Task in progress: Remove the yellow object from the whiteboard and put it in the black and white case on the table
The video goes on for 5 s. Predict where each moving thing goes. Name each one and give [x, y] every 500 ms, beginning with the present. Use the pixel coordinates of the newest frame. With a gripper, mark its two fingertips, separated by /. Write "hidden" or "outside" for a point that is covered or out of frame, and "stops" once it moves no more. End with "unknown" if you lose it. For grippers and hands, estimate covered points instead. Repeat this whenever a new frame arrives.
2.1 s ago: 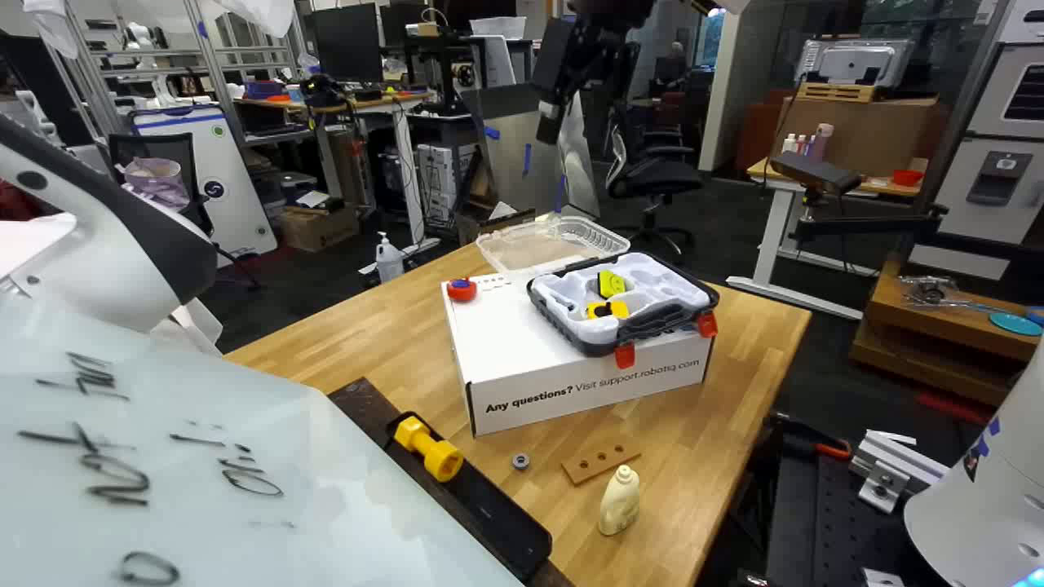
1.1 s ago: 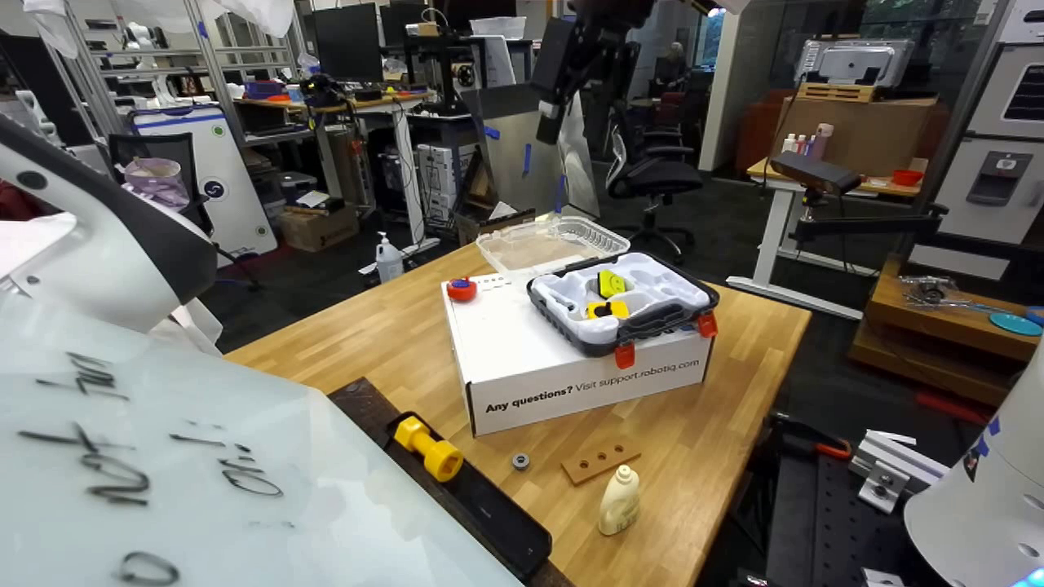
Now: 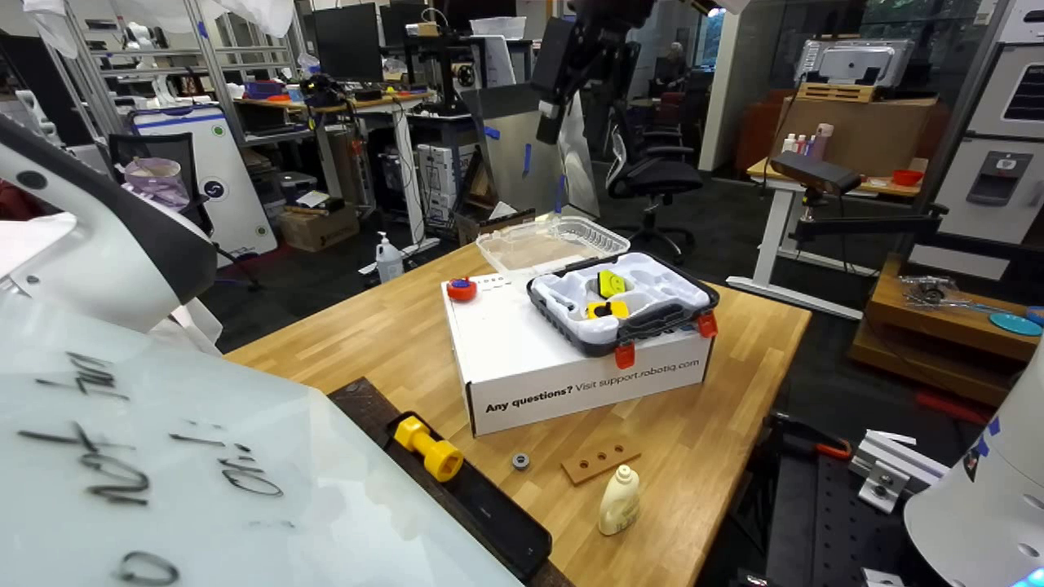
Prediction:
gripper: [588, 138]/[547, 141] [581, 144]/[545, 153] [549, 184]/[514, 203] [541, 189]/[505, 209] [541, 195]/[500, 215] [531, 224]/[493, 258] [528, 231]/[490, 269] [528, 244]/[487, 280] [525, 291]/[477, 330] [513, 297]/[458, 338] [513, 295]/[458, 336]

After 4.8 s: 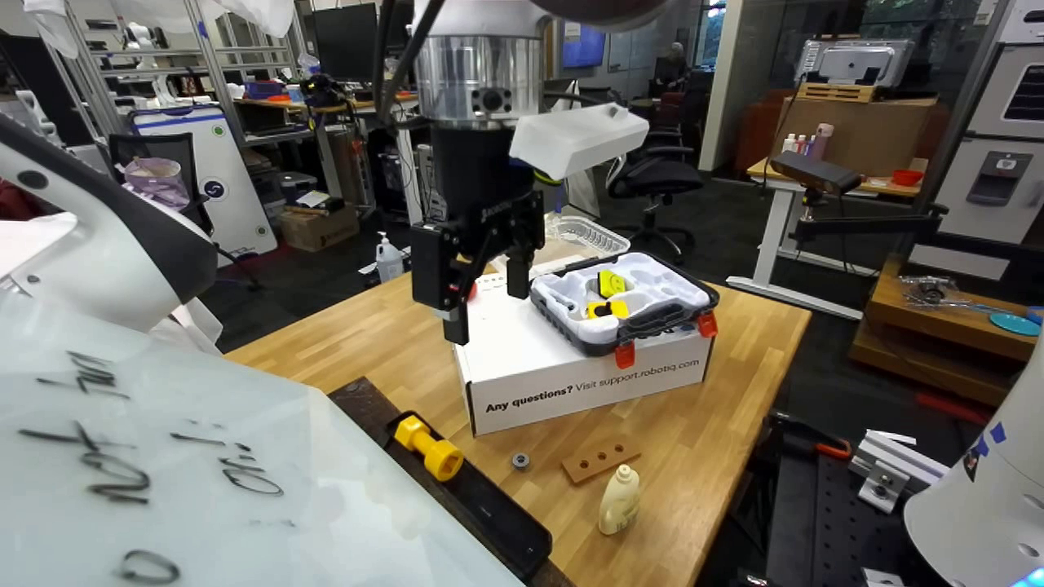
gripper: [514, 298]/[459, 338] [504, 296]/[443, 338] [484, 328]/[418, 373] [472, 356]/[409, 407] [466, 375]/[396, 427] [466, 375]/[396, 427] [477, 394]/[411, 449] [478, 409]/[413, 465] [474, 413]/[409, 467] [466, 414]/[401, 468] [464, 417]/[402, 468]

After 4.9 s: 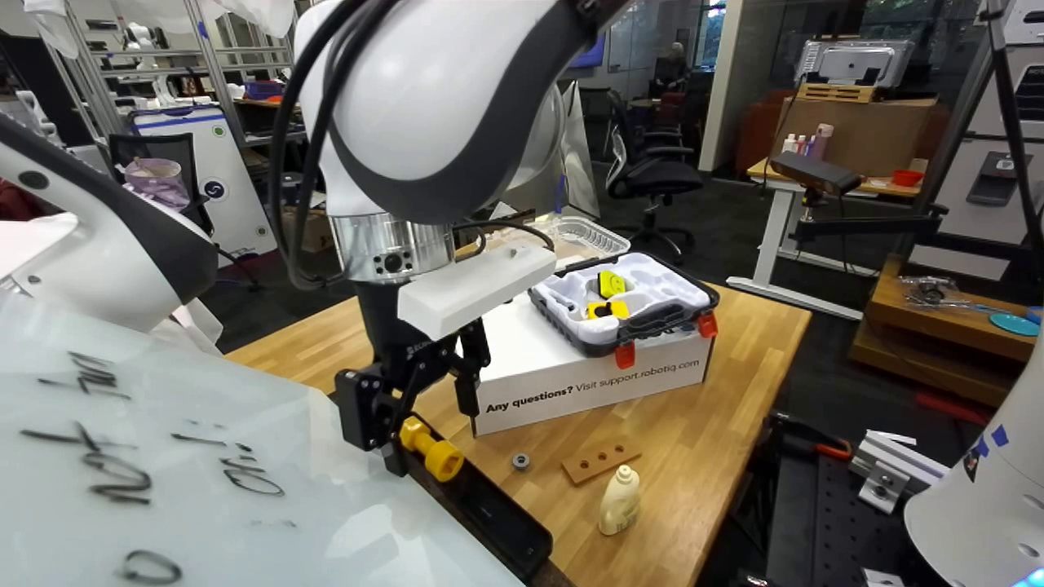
yellow toy bolt with nut: [427, 447] [427, 447] [424, 444] [420, 440] [431, 368] [498, 294] [558, 272] [578, 274] [579, 274] [582, 258] [585, 240]
gripper: [466, 415]/[401, 468] [445, 440]/[410, 469] [437, 451]/[424, 462] [427, 446]/[414, 457] [427, 385]/[412, 393] [505, 300]/[493, 302] [566, 276]/[554, 277] [585, 280]/[572, 280] [585, 280]/[572, 280] [571, 276]/[558, 273] [586, 241]/[575, 237]

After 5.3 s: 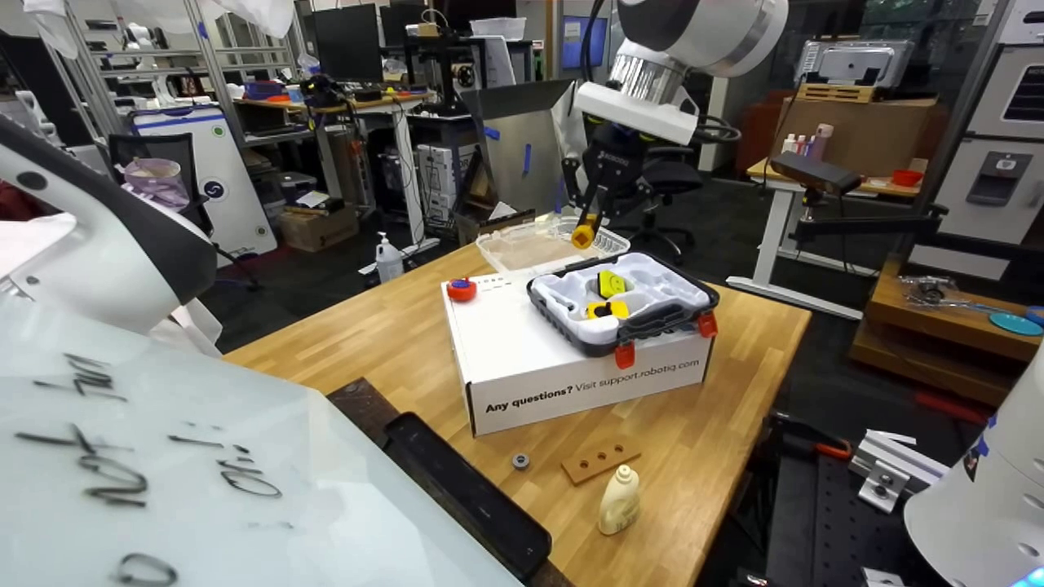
yellow toy bolt with nut: [587, 230] [589, 230] [599, 229] [613, 223] [612, 224] [614, 226] [616, 234] [617, 247] [613, 254] [610, 260] [607, 266]
gripper: [590, 238]/[579, 234] [589, 238]/[579, 234] [603, 238]/[593, 234] [616, 232]/[608, 228] [615, 232]/[607, 228] [614, 230]/[606, 226] [617, 240]/[610, 236] [618, 253]/[611, 249] [619, 262]/[612, 258] [614, 271]/[608, 268] [610, 271]/[603, 268]

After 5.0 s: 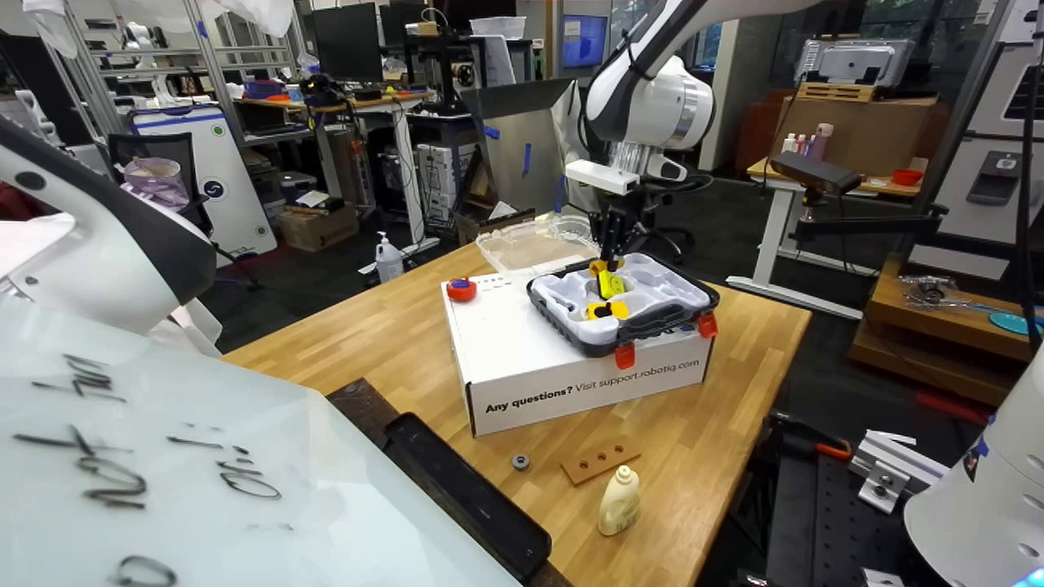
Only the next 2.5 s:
gripper: [610, 271]/[603, 268] [617, 273]/[598, 263] [622, 273]/[594, 259] [645, 262]/[607, 245] [698, 257]/[650, 236] [693, 261]/[645, 241]

